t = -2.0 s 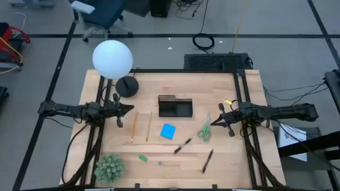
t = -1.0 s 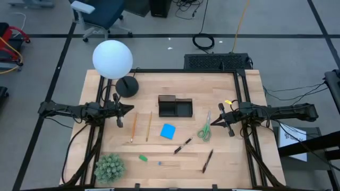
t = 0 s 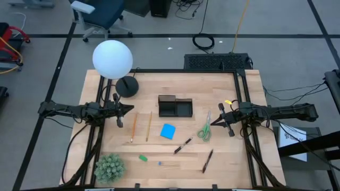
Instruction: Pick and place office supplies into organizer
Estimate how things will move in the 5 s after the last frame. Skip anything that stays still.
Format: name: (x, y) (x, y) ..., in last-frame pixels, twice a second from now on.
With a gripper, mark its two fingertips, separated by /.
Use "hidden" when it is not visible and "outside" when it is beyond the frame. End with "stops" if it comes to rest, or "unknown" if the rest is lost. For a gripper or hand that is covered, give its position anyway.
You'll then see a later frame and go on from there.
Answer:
robot's left gripper: (134, 107)/(134, 108) (134, 107)/(134, 108) (134, 107)/(134, 108) (134, 107)/(134, 108) (134, 107)/(134, 108) (134, 106)/(134, 107) (132, 104)/(131, 104) (132, 104)/(131, 104) (131, 107)/(131, 107) (126, 102)/(125, 102) (117, 93)/(116, 94)
robot's right gripper: (210, 126)/(210, 126) (210, 126)/(210, 126) (210, 126)/(210, 126) (210, 126)/(210, 126) (210, 125)/(210, 125) (211, 121)/(211, 121) (217, 112)/(217, 112) (216, 108)/(216, 108) (216, 101)/(216, 101) (224, 92)/(224, 92) (230, 82)/(230, 82)

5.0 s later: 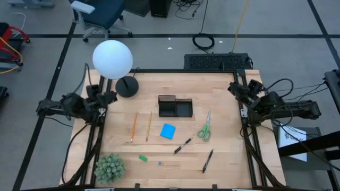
robot's left gripper: (117, 93)/(116, 94) (119, 83)/(118, 84) (124, 86)/(124, 86) (128, 85)/(127, 86) (127, 84)/(127, 84) (93, 46)/(93, 46) (92, 50)/(91, 50) (102, 48)/(101, 48) (128, 89)/(127, 90) (136, 106)/(135, 107) (142, 104)/(141, 104)
robot's right gripper: (230, 82)/(230, 82) (228, 77)/(228, 77) (216, 84)/(216, 84) (210, 90)/(210, 90) (206, 101)/(206, 101) (203, 107)/(203, 107) (204, 108)/(204, 108) (203, 108)/(203, 108) (202, 108)/(202, 108) (203, 110)/(203, 110) (212, 115)/(212, 114)

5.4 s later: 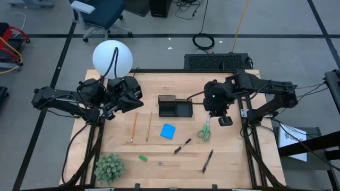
robot's right gripper: (211, 117)/(211, 115) (214, 124)/(211, 121) (206, 132)/(203, 128) (210, 135)/(208, 132) (211, 138)/(208, 135) (209, 139)/(207, 136) (211, 140)/(209, 137) (212, 140)/(209, 137) (211, 139)/(211, 139) (210, 139)/(210, 139) (207, 140)/(206, 139)

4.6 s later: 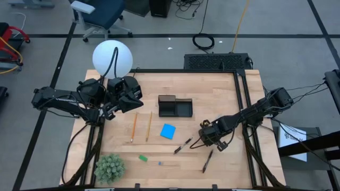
green-handled scissors: (209, 128) (200, 129) (192, 131) (177, 126) (169, 108) (166, 93) (162, 90) (160, 92) stops
robot's right gripper: (209, 140)/(209, 139) (205, 139)/(205, 139) (192, 136)/(192, 135) (174, 131)/(174, 130) (166, 110)/(166, 110) (165, 92)/(165, 92) (159, 91)/(159, 90) (158, 93)/(158, 93) (159, 93)/(159, 92) (159, 94)/(160, 91) (162, 97)/(162, 94)

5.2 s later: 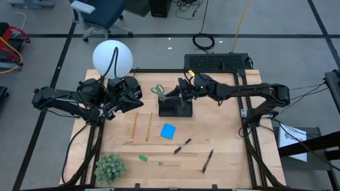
robot's right gripper: (165, 99)/(165, 96) (173, 112)/(172, 108) (180, 123)/(179, 120) (187, 132)/(186, 129) (192, 136)/(189, 133) (190, 137)/(187, 133) (190, 140)/(188, 137) (189, 145)/(187, 142) (189, 146)/(187, 143) (189, 145)/(187, 144) (188, 143)/(187, 143)

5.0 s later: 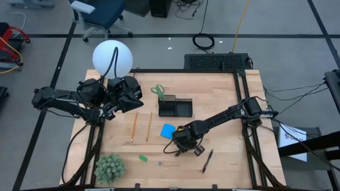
black pen with pale band: (184, 146) (183, 142) (177, 136) (163, 127) (154, 114) (152, 102) (155, 97) (166, 91) (170, 87) stops
robot's right gripper: (188, 143)/(187, 143) (187, 140)/(187, 139) (179, 135)/(179, 134) (166, 128)/(166, 127) (155, 113)/(155, 113) (154, 103)/(154, 103) (157, 100)/(157, 100) (168, 95)/(168, 95) (170, 90)/(171, 89) stops

